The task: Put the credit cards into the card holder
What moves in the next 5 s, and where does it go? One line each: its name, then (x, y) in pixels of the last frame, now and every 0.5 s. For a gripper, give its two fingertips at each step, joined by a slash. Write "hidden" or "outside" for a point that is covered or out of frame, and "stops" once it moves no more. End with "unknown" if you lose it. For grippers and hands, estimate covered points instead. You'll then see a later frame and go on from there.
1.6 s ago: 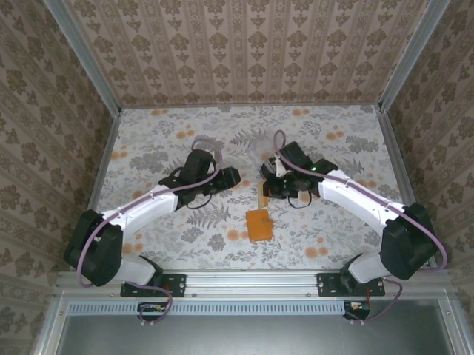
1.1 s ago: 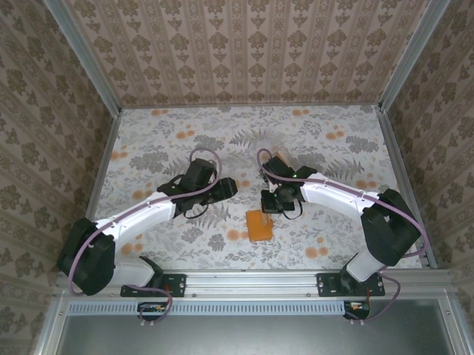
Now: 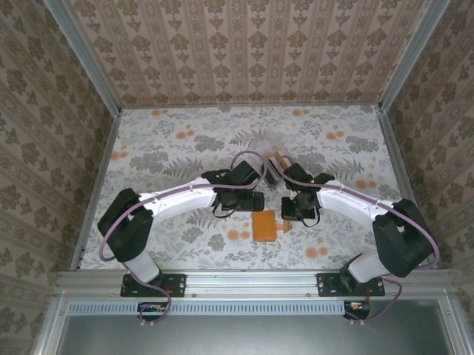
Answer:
orange card holder: (264, 226) (260, 226) (258, 226) (258, 226) (258, 226) (258, 226) (257, 226) (256, 226) (255, 226) (254, 225) (263, 220)
gold credit card: (287, 221) (284, 221) (283, 221) (283, 221) (283, 221) (283, 221) (283, 221) (283, 220) (283, 219) (284, 216) (288, 212)
robot's left gripper: (236, 205)/(258, 205) (246, 212)/(271, 215) (243, 216)/(269, 220) (241, 216)/(263, 220) (244, 216)/(270, 219) (242, 218)/(268, 220) (244, 218)/(264, 220) (240, 216)/(261, 218) (236, 213)/(248, 213) (235, 217)/(235, 217) (247, 211)/(247, 211)
robot's right gripper: (288, 218)/(288, 218) (287, 221)/(287, 221) (286, 221)/(287, 221) (287, 221)/(287, 221) (287, 221)/(288, 221) (287, 221)/(288, 221) (287, 221)/(288, 221) (287, 219)/(288, 219) (287, 219)/(288, 219) (287, 216)/(288, 216) (295, 208)/(295, 208)

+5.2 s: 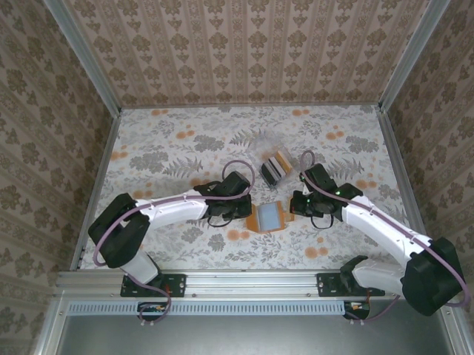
gold credit card: (290, 209) (285, 209) (285, 212) (287, 212) (285, 211) (283, 210) (280, 209) (274, 213) (273, 220) stops
robot's left gripper: (248, 211)/(248, 211) (249, 212)/(249, 212) (252, 211)/(252, 211) (251, 212)/(252, 211) (252, 212)/(252, 212) (252, 212)/(252, 212) (254, 211)/(254, 211) (255, 212)/(255, 212) (241, 219)/(253, 217) (239, 216)/(255, 213) (246, 218)/(251, 218)
robot's right gripper: (293, 207)/(293, 207) (287, 207)/(288, 207) (286, 211)/(286, 211) (287, 211)/(287, 212) (289, 210)/(289, 210) (285, 209)/(286, 209) (279, 207)/(279, 208) (273, 215)/(273, 215) (275, 220)/(275, 220) stops

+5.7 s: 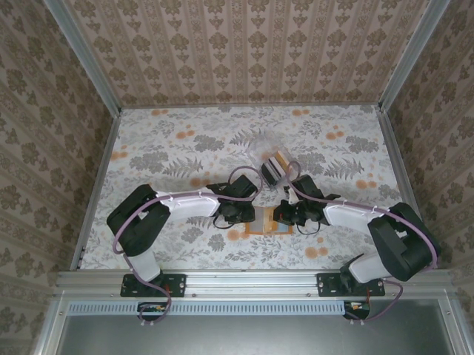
gold credit card: (270, 220) (269, 219) (268, 218) (267, 218) (265, 218) (263, 219) (262, 219) (261, 219) (261, 219) stops
robot's right gripper: (273, 218)/(274, 219) (271, 218)/(271, 218) (268, 217)/(269, 217) (267, 215)/(267, 215) (268, 218)/(268, 218) (265, 218)/(266, 218) (266, 217)/(266, 217) (263, 217)/(265, 218) (267, 216)/(273, 219) (265, 219)/(268, 220) (261, 217)/(264, 218)

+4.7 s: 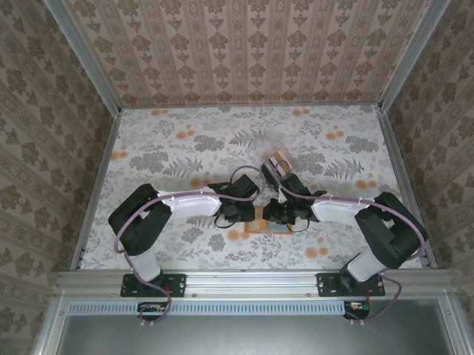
robot's left gripper: (244, 217)/(250, 217) (244, 217)/(253, 217) (244, 217)/(252, 217) (244, 217)/(252, 217) (244, 217)/(252, 217) (244, 217)/(253, 216) (244, 217)/(252, 217) (244, 217)/(252, 217) (243, 217)/(252, 216) (229, 200)/(242, 196) (228, 191)/(242, 186)
robot's right gripper: (263, 217)/(266, 218) (260, 217)/(263, 219) (269, 217)/(273, 218) (284, 217)/(289, 217) (264, 212)/(266, 213) (264, 219)/(265, 219) (262, 218)/(264, 218) (278, 219)/(280, 219) (276, 205)/(284, 206) (279, 173)/(290, 173) (274, 167)/(283, 164)

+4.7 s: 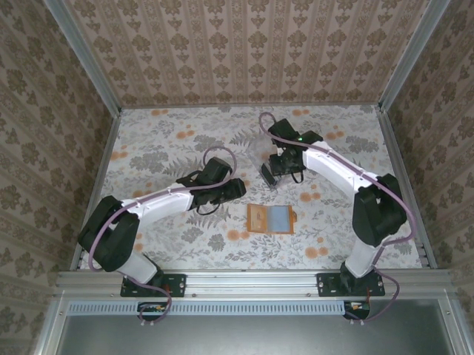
white card with black stripe: hidden (275, 168) (275, 168) (275, 168) (276, 169) (277, 169) (278, 169) (278, 169) (274, 172) (267, 167) (264, 162)
robot's left gripper: (227, 195)/(241, 190) (227, 190)/(241, 184) (226, 189)/(240, 183) (226, 189)/(240, 183) (227, 190)/(241, 184) (227, 190)/(241, 184) (227, 190)/(241, 184) (227, 190)/(241, 184) (228, 185)/(241, 179) (242, 166)/(252, 160) (253, 162)/(259, 158)
robot's right gripper: (276, 170)/(287, 168) (274, 167)/(283, 163) (275, 168)/(283, 163) (277, 165)/(283, 162) (279, 163)/(282, 161) (279, 162)/(281, 161) (278, 162)/(279, 161) (281, 157)/(282, 157) (277, 169)/(278, 169) (273, 165)/(273, 165) (270, 160)/(270, 161)

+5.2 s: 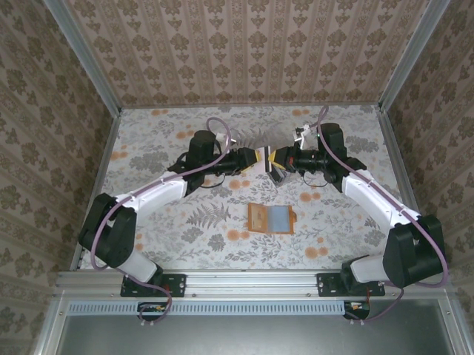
white card with black stripe: (263, 160) (259, 167) (256, 175) (254, 184) (258, 195) (261, 207) (260, 215) (259, 217) (263, 214) (263, 217) (266, 218)
robot's left gripper: (255, 163)/(260, 159) (256, 161)/(256, 161) (247, 173)/(247, 173) (249, 183)/(249, 183) (257, 206)/(257, 206) (261, 208)/(261, 208) (260, 210)/(260, 210) (257, 214)/(257, 214) (261, 212)/(261, 212) (262, 214)/(262, 214) (264, 217)/(264, 216)
robot's right gripper: (270, 159)/(270, 159) (269, 161)/(271, 163) (276, 173)/(280, 177) (272, 190)/(277, 192) (281, 212)/(285, 213) (295, 214)/(299, 215) (297, 219)/(302, 219) stops

